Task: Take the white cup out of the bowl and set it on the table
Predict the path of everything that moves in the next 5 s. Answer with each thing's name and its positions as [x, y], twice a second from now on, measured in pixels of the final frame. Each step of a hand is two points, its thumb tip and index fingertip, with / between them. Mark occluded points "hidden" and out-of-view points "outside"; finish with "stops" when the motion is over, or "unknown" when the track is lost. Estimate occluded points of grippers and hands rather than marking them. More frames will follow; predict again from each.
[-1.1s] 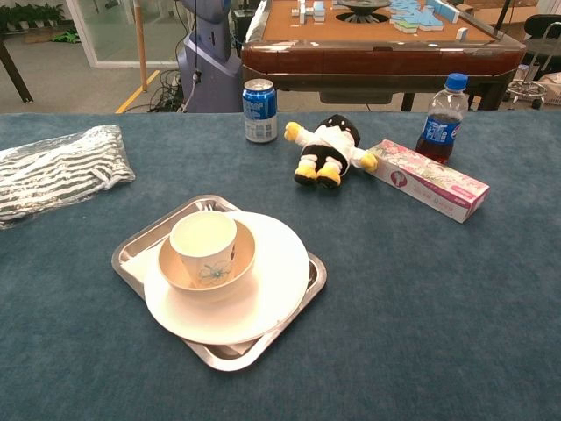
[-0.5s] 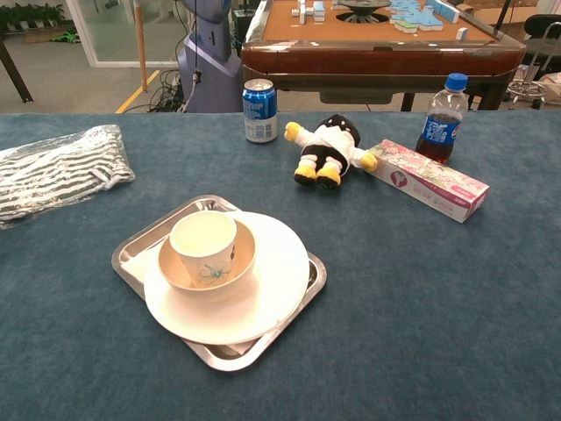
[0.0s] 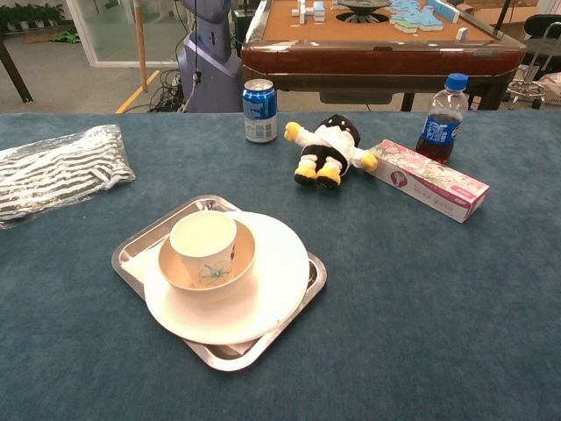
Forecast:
five-fingered robot hand: outside [0, 224]/[35, 155] [25, 236]/[86, 178] [67, 258]/[129, 212] [110, 262]/[168, 219] [138, 264]/[193, 221] [157, 278]/[210, 234] [172, 285]/[219, 244] [182, 284]/[218, 250] [186, 279]/[209, 253] [187, 274]/[194, 258]

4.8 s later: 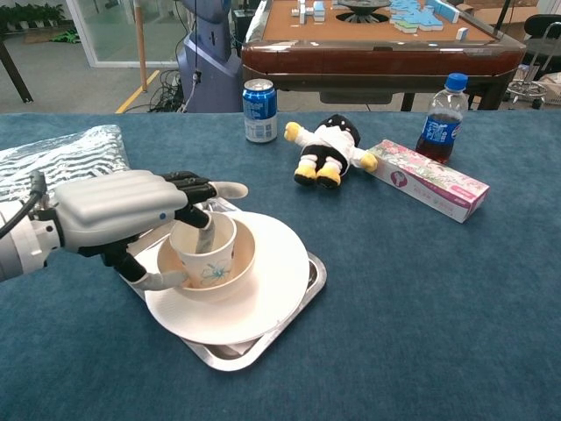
white paper cup with blue flower: [205, 250] [200, 252] [179, 238] [164, 210] [146, 190] [134, 178] [135, 189] [139, 196] [144, 194] stops
five-fingered robot hand: [187, 275]/[201, 256] [188, 271]/[183, 261] [183, 263]/[169, 252] [174, 241]/[157, 230] [156, 218]/[138, 206] [144, 200]/[127, 190] [144, 209]/[129, 200] [143, 217]/[137, 206] [132, 197]/[154, 179] [86, 163]/[129, 122] outside

